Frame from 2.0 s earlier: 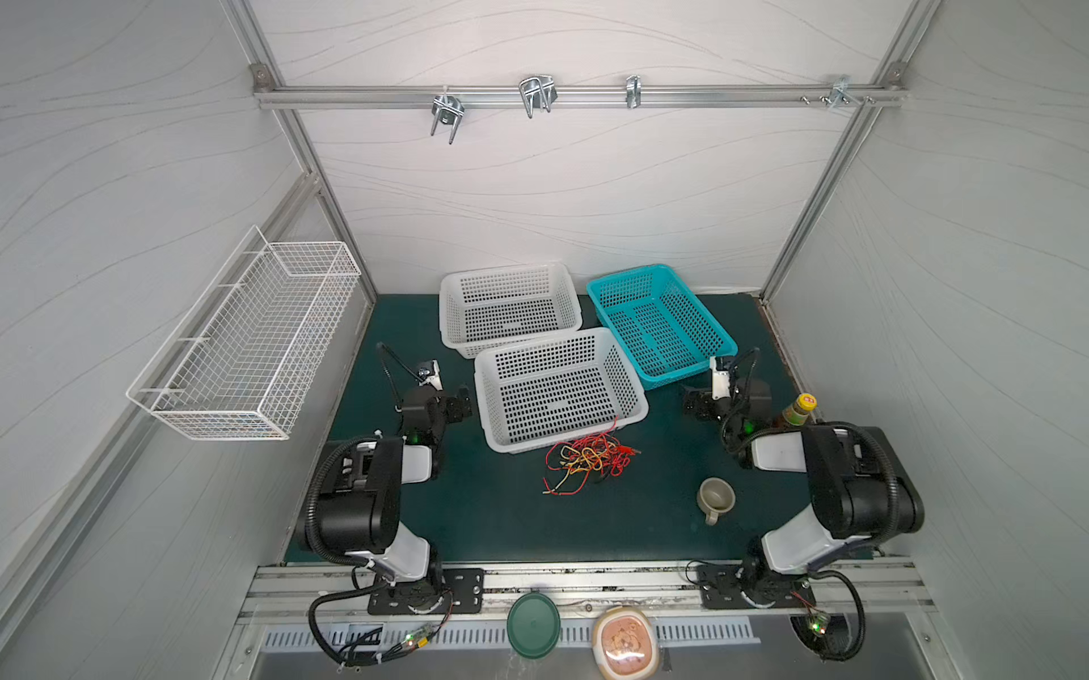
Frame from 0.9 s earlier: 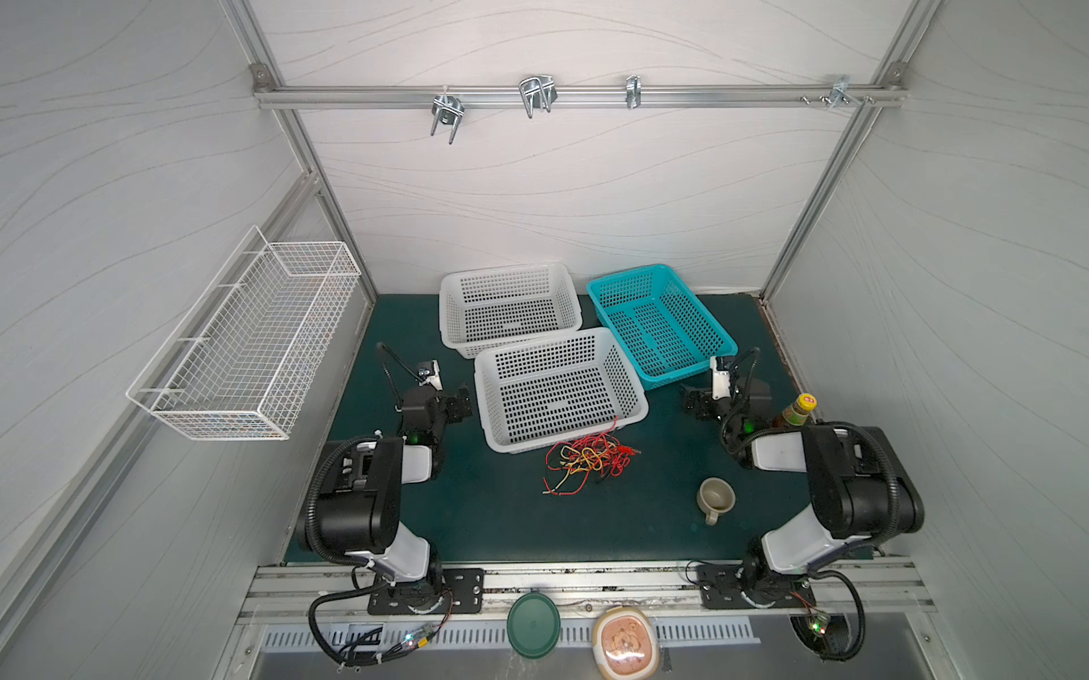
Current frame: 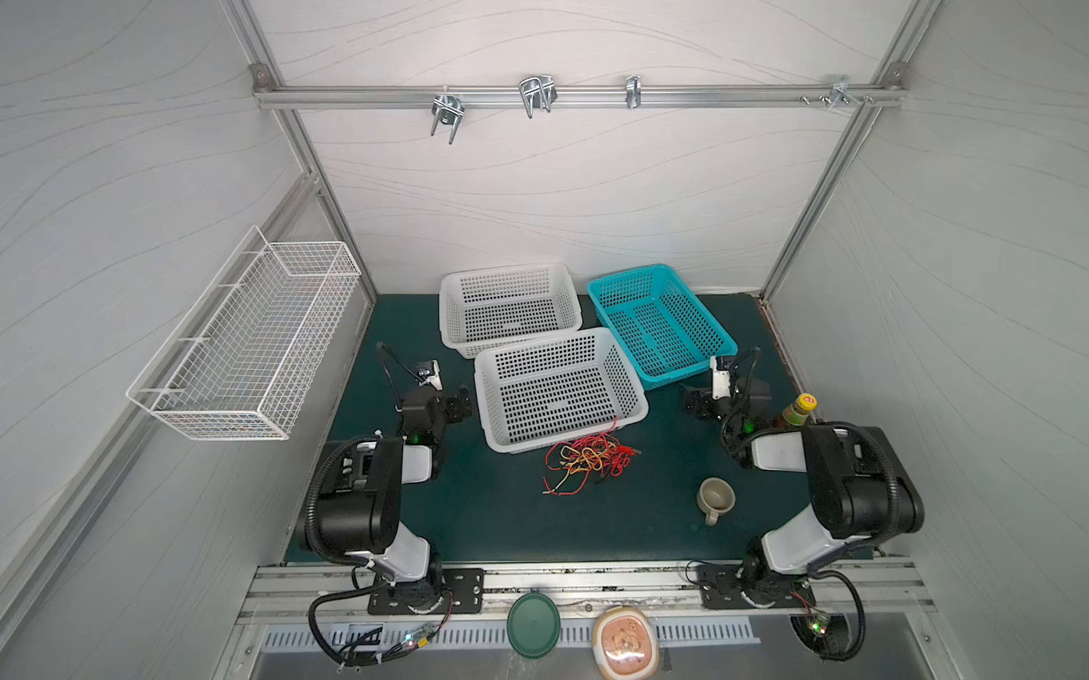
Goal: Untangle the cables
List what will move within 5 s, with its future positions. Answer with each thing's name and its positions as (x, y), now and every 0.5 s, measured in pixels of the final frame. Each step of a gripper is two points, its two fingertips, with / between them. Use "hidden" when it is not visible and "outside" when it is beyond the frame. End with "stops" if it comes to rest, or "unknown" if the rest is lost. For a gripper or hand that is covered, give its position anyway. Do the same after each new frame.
tangled red cables: (594, 457) (594, 457) (594, 457) (594, 457) (594, 457) (594, 457) (594, 457) (594, 457) (594, 457) (600, 456) (625, 451)
yellow cable: (580, 464) (580, 464) (580, 464) (580, 464) (580, 464) (580, 464) (580, 464) (580, 464) (580, 464) (588, 461) (616, 449)
left gripper: (470, 394)/(470, 413) (462, 381)/(465, 403) (479, 379)/(484, 406) (523, 398)/(525, 433) (533, 424)/(535, 462) (519, 439)/(516, 478) (520, 443)/(518, 482) (526, 439)/(525, 477) (529, 439)/(527, 476) (537, 437)/(535, 474) (549, 431)/(546, 467)
right gripper: (682, 389)/(684, 410) (690, 374)/(690, 396) (680, 374)/(685, 400) (645, 411)/(660, 441) (599, 444)/(622, 471) (557, 450)/(581, 474) (550, 451)/(573, 473) (572, 453)/(589, 475) (575, 454)/(589, 473) (586, 454)/(591, 460) (628, 440)/(631, 447)

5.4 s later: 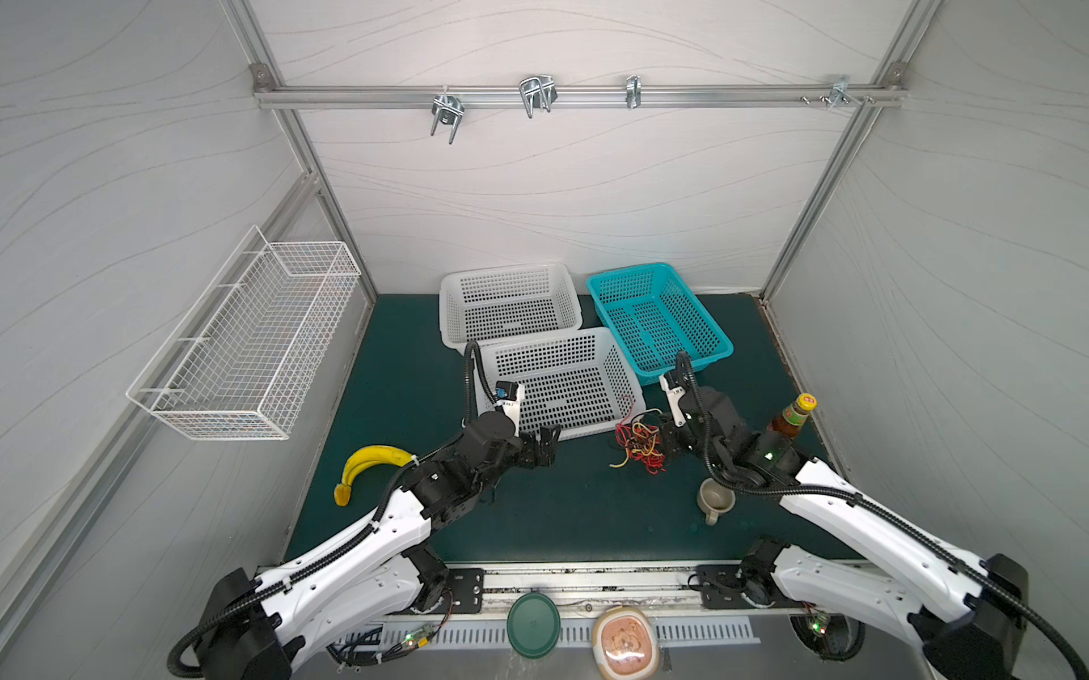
white plastic basket: (558, 388) (553, 388) (539, 389) (485, 395) (464, 398) stops
tangled red cables: (643, 447) (640, 447) (630, 446) (588, 442) (585, 435) (607, 427) (626, 424) (635, 430) stops
yellow cable: (636, 440) (636, 437) (628, 433) (587, 431) (584, 425) (609, 416) (631, 411) (654, 415) (667, 415) (679, 408) (686, 405)
black cable: (643, 445) (640, 444) (630, 441) (590, 438) (587, 433) (608, 425) (627, 422) (638, 424) stops
black cable: (643, 447) (640, 446) (630, 445) (588, 442) (585, 435) (607, 427) (626, 424) (635, 428) stops
left gripper: (558, 427)/(553, 462) (561, 424)/(556, 460) (563, 422)/(558, 457) (561, 422)/(556, 457) (573, 417)/(568, 453) (596, 410)/(590, 446) (613, 408)/(608, 430) (599, 408)/(599, 415) (591, 409)/(591, 416) (572, 399)/(572, 406) (558, 405)/(558, 411)
right gripper: (659, 430)/(660, 437) (647, 418)/(649, 425) (631, 408)/(633, 415) (597, 408)/(600, 415) (600, 405)/(603, 411) (627, 399)/(629, 405) (655, 393)/(657, 400) (685, 400)/(687, 407) (696, 404)/(697, 411) (713, 405)/(713, 411) (721, 405)/(721, 411)

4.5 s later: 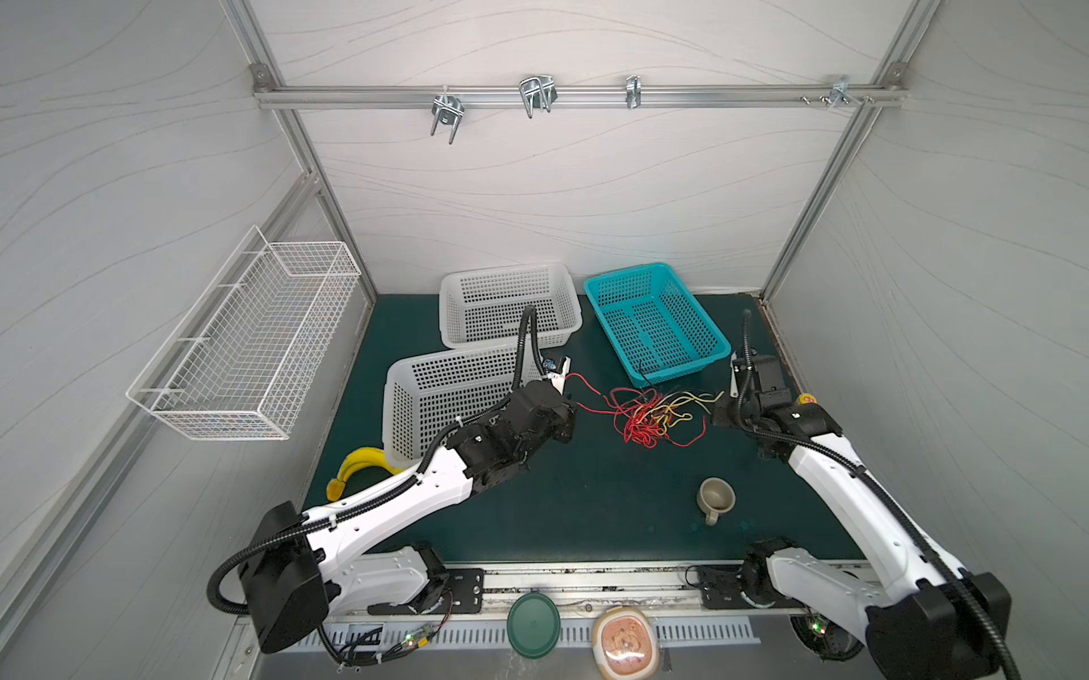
tangled red cables: (640, 420) (635, 425) (612, 435) (617, 441) (627, 444) (627, 447) stops
yellow cable: (679, 408) (686, 405) (665, 395) (666, 372) (659, 357) (649, 354) (647, 348) (651, 344) (655, 344) (666, 345) (670, 346)
black cable: (645, 411) (640, 416) (623, 424) (626, 428) stops
black cable: (642, 418) (636, 423) (616, 432) (619, 436) stops
left gripper: (572, 399)/(572, 406) (558, 405)/(558, 411) (574, 414)/(574, 421) (580, 416)/(578, 434) (589, 413)/(583, 444) (612, 410)/(601, 444) (634, 407)/(621, 438) (650, 394)/(635, 423) (647, 379)/(636, 407) (638, 388)/(632, 402) (623, 397)/(618, 409)
right gripper: (713, 405)/(713, 411) (721, 405)/(721, 411) (706, 388)/(707, 394) (709, 359)/(710, 366) (700, 343)/(702, 350) (689, 339)/(690, 346) (687, 336)/(689, 342) (689, 334)/(691, 340) (692, 333)/(693, 340) (705, 334)/(706, 341) (709, 336)/(709, 342)

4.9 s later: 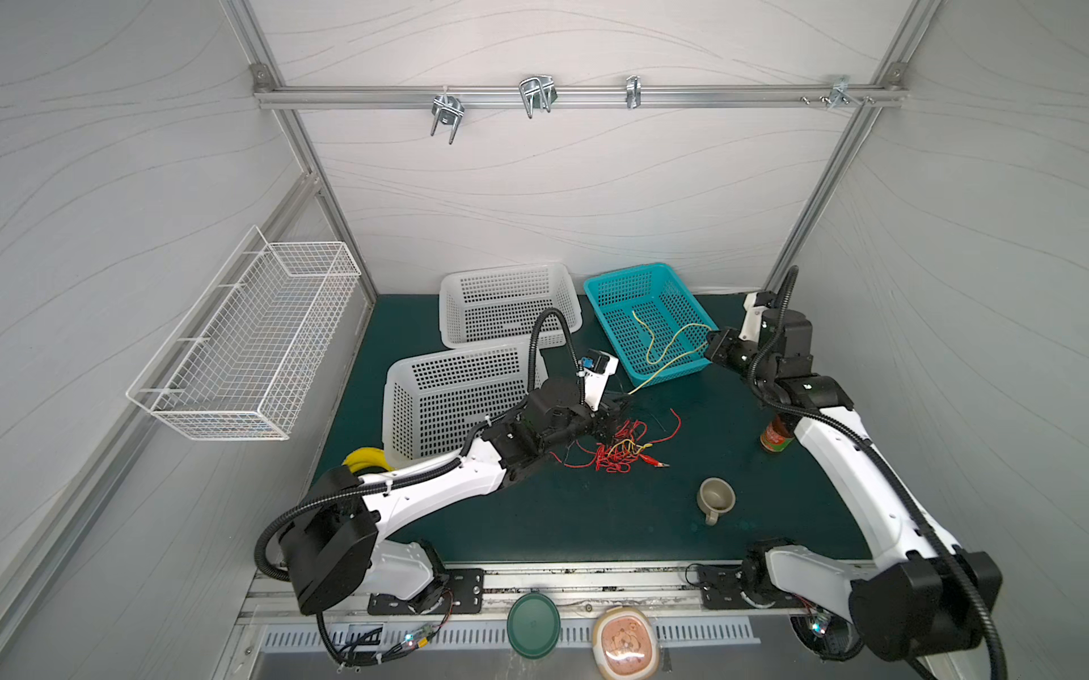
yellow cable: (667, 347) (681, 339) (670, 336) (658, 335) stops
black cable: (631, 433) (631, 433) (631, 433) (631, 433) (631, 433) (631, 433) (631, 433) (631, 433) (634, 419) (635, 407) (634, 401)
left gripper: (626, 394)/(623, 401) (609, 411)/(597, 445) (610, 415)/(599, 448) (613, 418)/(601, 448) (616, 408)/(606, 438) (620, 401)/(611, 432) (623, 398)/(614, 428) (623, 398)/(614, 428) (620, 398)/(610, 428) (623, 403)/(609, 435) (637, 403)/(619, 435)
right gripper: (706, 337)/(706, 343) (717, 329)/(716, 336) (702, 321)/(700, 329) (693, 312)/(688, 334) (667, 325)/(674, 350) (639, 400)/(656, 429) (628, 432)/(648, 460) (632, 438)/(641, 453) (639, 399)/(643, 407) (639, 374)/(642, 381) (638, 363)/(642, 369)

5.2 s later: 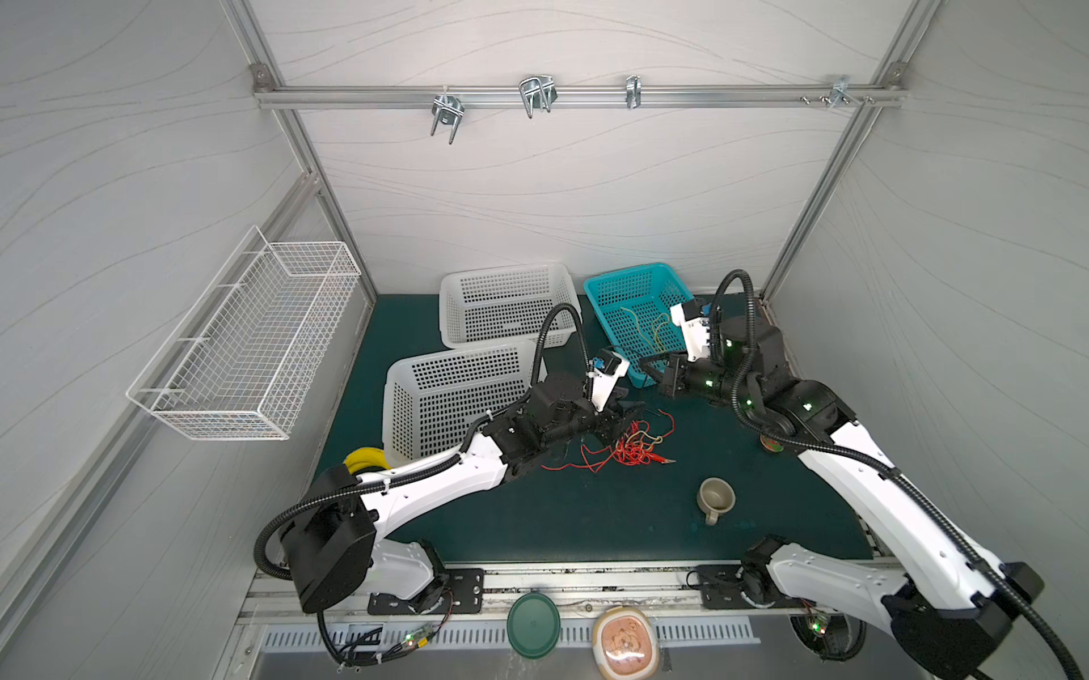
black cable: (633, 399) (631, 394) (633, 388) (624, 377) (589, 352) (511, 355) (483, 393) (480, 404) stops
left gripper: (643, 403)/(624, 433) (636, 391)/(624, 420) (630, 377)/(626, 384) (630, 352)/(626, 359) (590, 335)/(589, 342) (505, 354)/(505, 360) (486, 389)/(486, 398) (497, 398)/(495, 423) (530, 403)/(524, 436) (560, 410)/(550, 445) (567, 410)/(555, 445)
right gripper: (638, 360)/(642, 367) (638, 354)/(642, 360) (643, 357)/(653, 377) (648, 365)/(660, 398) (672, 374)/(679, 406) (665, 381)/(674, 413) (654, 387)/(662, 420) (645, 399)/(651, 433) (629, 412)/(638, 443) (616, 422)/(626, 452) (621, 430)/(626, 447)

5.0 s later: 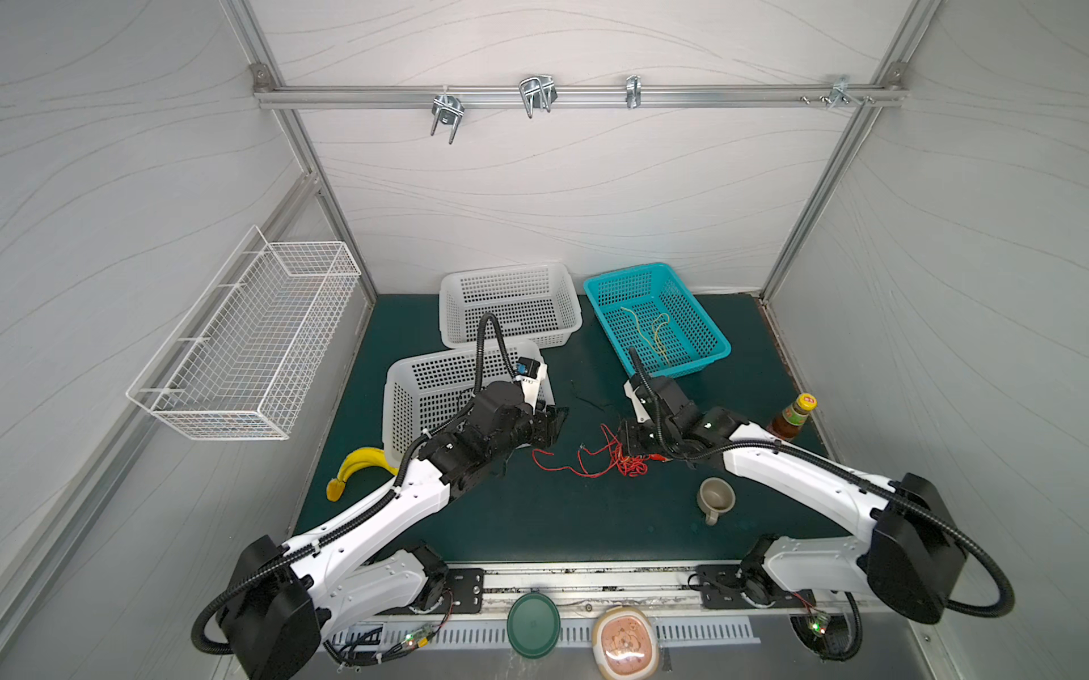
tangled red cables: (619, 450) (613, 444) (605, 429) stops
black cable: (613, 423) (613, 413) (616, 406) (617, 405) (621, 406) (621, 404) (592, 389) (538, 394) (509, 405) stops
left gripper: (567, 410)/(555, 445) (583, 411)/(569, 445) (611, 416)/(592, 447) (631, 416)/(614, 444) (630, 406)/(620, 423) (626, 395)/(623, 402) (602, 376)/(601, 382) (551, 377)/(550, 384) (499, 391)/(499, 398) (505, 401)/(504, 410) (512, 398)/(507, 427)
right gripper: (621, 430)/(626, 447) (627, 412)/(630, 418) (620, 395)/(622, 402) (624, 393)/(626, 404) (634, 395)/(640, 416) (646, 398)/(654, 429) (667, 408)/(669, 442) (657, 410)/(657, 442) (652, 410)/(653, 444) (655, 411)/(653, 444) (647, 413)/(645, 447)

